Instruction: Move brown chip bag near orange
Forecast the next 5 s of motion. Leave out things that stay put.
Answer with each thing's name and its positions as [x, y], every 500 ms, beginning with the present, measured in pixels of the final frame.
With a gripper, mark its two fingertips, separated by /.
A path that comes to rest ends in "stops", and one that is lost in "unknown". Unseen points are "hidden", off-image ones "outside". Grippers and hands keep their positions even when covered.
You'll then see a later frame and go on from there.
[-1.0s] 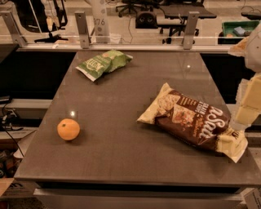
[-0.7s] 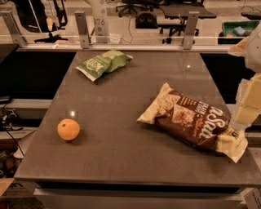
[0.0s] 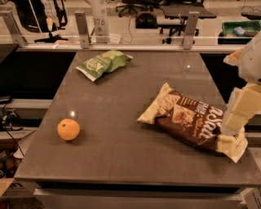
brown chip bag: [193, 122] [193, 122] [193, 122] [193, 122] [193, 122] [193, 120] [188, 116] [181, 112] [170, 108] [159, 107] [146, 106]
robot gripper: [226, 133]/[224, 61] [220, 141]/[220, 71] [215, 146]/[215, 80] [209, 145]/[211, 89] [202, 136]/[203, 104] [201, 130]/[201, 110] [197, 120]/[197, 106] [189, 110]/[189, 100] [176, 105]/[176, 96] [165, 103]/[165, 94] [152, 101]/[153, 92]

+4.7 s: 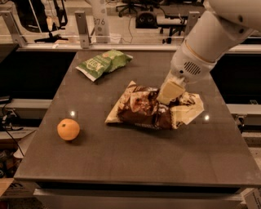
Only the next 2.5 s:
brown chip bag: [154, 107] [142, 106] [133, 105] [125, 104] [124, 108] [125, 112]
robot gripper: [160, 102]/[161, 93] [148, 100]/[149, 92] [138, 99]/[140, 90] [131, 98]/[133, 90] [124, 103]/[129, 88] [119, 108]/[127, 85]

